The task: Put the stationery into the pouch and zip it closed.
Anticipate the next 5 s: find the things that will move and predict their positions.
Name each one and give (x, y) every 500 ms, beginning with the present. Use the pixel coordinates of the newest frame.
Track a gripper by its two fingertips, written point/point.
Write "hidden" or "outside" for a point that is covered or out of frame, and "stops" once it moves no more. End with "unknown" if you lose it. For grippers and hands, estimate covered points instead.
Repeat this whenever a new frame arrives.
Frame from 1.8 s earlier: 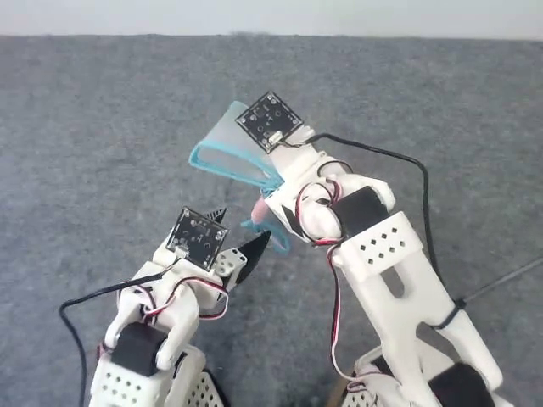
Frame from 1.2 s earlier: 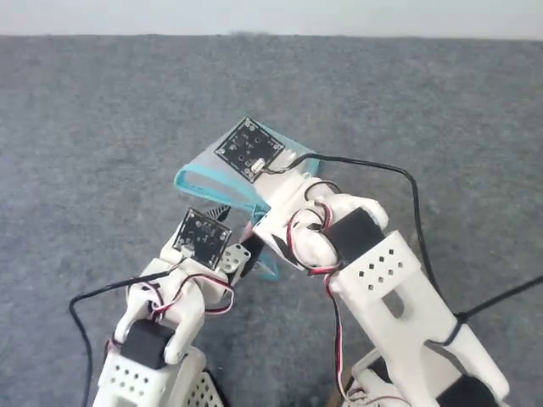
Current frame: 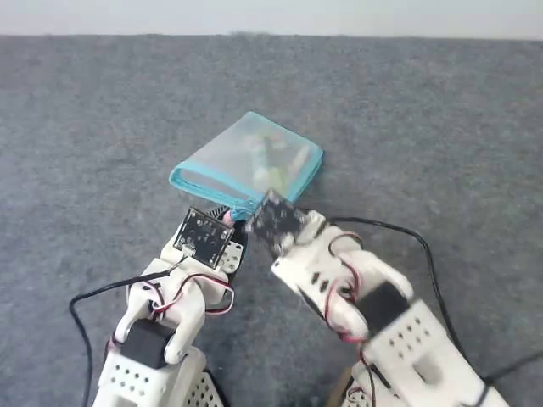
green and white glue stick: (260, 165) (260, 165) (260, 165) (260, 165) (260, 165) (259, 164) (259, 163) (248, 167) (252, 169) (261, 173) (257, 175)
left gripper: (230, 207)/(241, 215) (230, 207)/(241, 215) (227, 209)/(238, 215) (227, 209)/(238, 215) (227, 209)/(238, 215) (219, 206)/(231, 212) (209, 202)/(221, 209) (197, 199)/(210, 204) (214, 205)/(226, 211) (232, 209)/(243, 217) (226, 207)/(237, 215)
right gripper: (267, 238)/(296, 209) (255, 227)/(283, 200) (255, 211)/(285, 185) (255, 211)/(285, 185) (255, 211)/(285, 185) (260, 210)/(288, 183) (265, 208)/(293, 181) (285, 205)/(314, 178) (284, 217)/(319, 186) (272, 230)/(311, 194) (255, 228)/(293, 190)

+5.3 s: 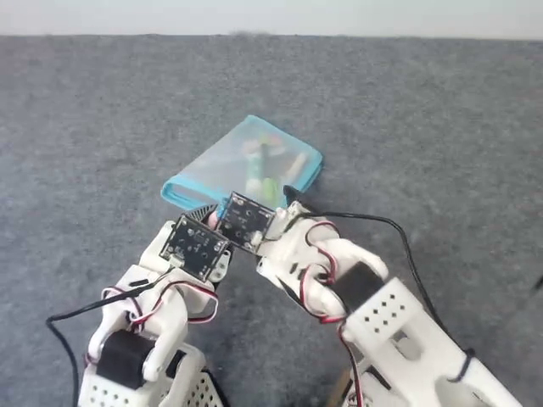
blue-trimmed mesh pouch: (245, 172) (244, 170) (242, 168) (240, 165) (239, 166) (253, 182) (259, 187) (263, 188) (267, 191) stops
green and black marker: (267, 170) (265, 168) (263, 165) (260, 162) (258, 163) (273, 179) (281, 186) (285, 190) (289, 195) (291, 198) (289, 193)
green and white glue stick: (254, 176) (251, 173) (249, 170) (246, 167) hidden (261, 185) (265, 188) (269, 191) (273, 196) (275, 199) (272, 195)
cream pen: (290, 176) (288, 174) (286, 172) (283, 170) (282, 173) (297, 191) (306, 199) (312, 203) (316, 207) (316, 210) (315, 205)
pink eraser: (262, 145) (261, 144) (260, 143) (260, 142) (261, 145) (274, 162) (286, 166) (298, 165) (305, 166) stops
left gripper: (216, 204)/(228, 213) (215, 204)/(228, 213) (215, 204)/(227, 212) (214, 203)/(227, 212) (213, 203)/(226, 212) (206, 201)/(220, 210) (197, 199)/(210, 207) (187, 196)/(200, 203) (184, 195)/(198, 202) (188, 195)/(203, 203) (191, 197)/(205, 204)
right gripper: (246, 222)/(284, 186) (242, 216)/(278, 181) (237, 210)/(272, 176) (232, 204)/(266, 171) (232, 200)/(248, 180) (254, 221)/(265, 208) (286, 228)/(301, 213) (320, 229)/(339, 212) (308, 246)/(331, 218) (251, 272)/(278, 228) (240, 263)/(270, 219)

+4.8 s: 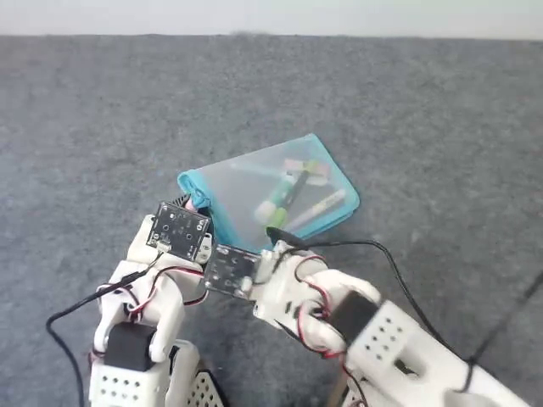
blue-trimmed mesh pouch: (268, 195) (264, 183) (260, 171) (257, 165) (254, 162) (258, 162) (282, 179) (298, 190) (299, 180) (302, 172) (310, 174)
green and black marker: (291, 198) (286, 183) (281, 169) (278, 164) (277, 164) (281, 162) (304, 177) (319, 190) (320, 180) (322, 172) (328, 170)
green and white glue stick: (275, 199) (268, 185) (260, 172) (247, 163) (233, 158) (238, 159) hidden (275, 186) (277, 176) (280, 170) (290, 172)
cream pen: (316, 210) (312, 196) (309, 181) (301, 171) (291, 165) (295, 165) (315, 182) (326, 198) (320, 187) (318, 177) (325, 170)
pink eraser: (305, 168) (299, 157) (292, 147) (286, 143) (280, 142) (281, 142) (298, 156) (308, 169) (302, 156) (300, 145) (308, 138)
left gripper: (188, 195)/(203, 203) (197, 200)/(210, 207) (207, 205)/(218, 212) (210, 207)/(221, 214) (210, 208)/(221, 215) (208, 208)/(219, 214) (195, 206)/(207, 211) (190, 202)/(203, 207) (188, 198)/(201, 204) (185, 195)/(201, 202) (184, 195)/(209, 201)
right gripper: (237, 271)/(266, 227) (246, 246)/(279, 203) (256, 220)/(293, 179) (244, 213)/(278, 171) (223, 215)/(249, 171) (228, 196)/(241, 177) (264, 208)/(273, 199) (293, 221)/(301, 213) (307, 208)/(316, 201) (318, 201)/(330, 193) (320, 206)/(340, 194)

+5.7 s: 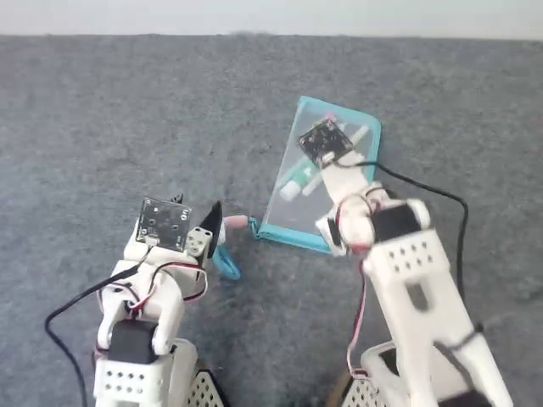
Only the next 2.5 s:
left gripper: (182, 194)/(219, 201) (184, 204)/(222, 211) (185, 215)/(225, 221) (187, 225)/(227, 231) (207, 254)/(227, 259) (210, 258)/(227, 262)
right gripper: (322, 213)/(353, 196) (342, 226)/(367, 211) (362, 238)/(380, 226) (382, 251)/(394, 242) (380, 279)/(392, 272) (379, 286)/(391, 280)

